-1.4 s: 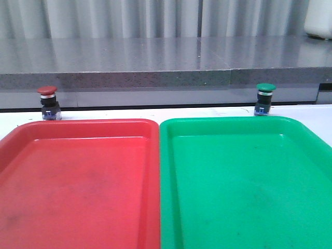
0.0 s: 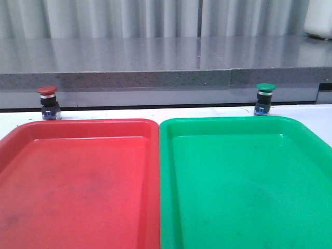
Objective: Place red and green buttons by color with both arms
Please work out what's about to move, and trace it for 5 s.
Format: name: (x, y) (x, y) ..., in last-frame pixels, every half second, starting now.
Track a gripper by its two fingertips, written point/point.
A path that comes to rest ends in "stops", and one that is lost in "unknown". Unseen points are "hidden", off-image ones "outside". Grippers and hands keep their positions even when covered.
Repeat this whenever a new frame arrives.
red mushroom push button: (49, 103) (49, 103) (49, 103) (49, 103) (50, 103) (45, 88) (14, 21) (35, 76) (57, 125) (61, 147) (63, 161)
robot's left gripper: outside outside outside/(18, 65) (27, 93)/(56, 92) (47, 105)/(67, 105) (48, 86)/(63, 86) outside/(18, 1) (44, 83)/(65, 83) (75, 142)/(94, 145) (73, 164)/(99, 169) (73, 92)/(107, 94)

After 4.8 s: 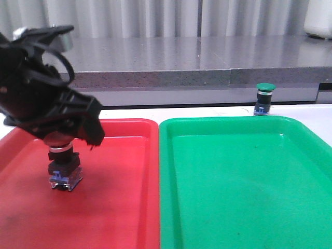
green mushroom push button: (265, 100) (265, 100) (265, 100) (265, 100) (265, 100) (265, 100) (265, 100) (265, 100) (267, 83) (271, 55) (262, 98)
robot's left gripper: (75, 141)/(108, 145) outside outside outside stops
robot's right gripper: outside outside outside outside outside (293, 59)/outside (249, 92)/(278, 91) (250, 100)/(266, 99) (259, 66)/(276, 65) (253, 26)/(275, 25) (246, 119)/(267, 114)

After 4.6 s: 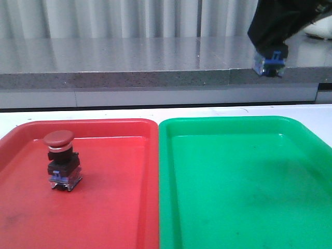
green mushroom push button: (272, 49) (259, 112) (251, 148) (250, 156) stops
robot's right gripper: (252, 41)/(274, 39) (240, 127)/(261, 121) (228, 153)/(248, 146) (222, 164)/(255, 152) (238, 115)/(276, 104) outside outside outside outside stops

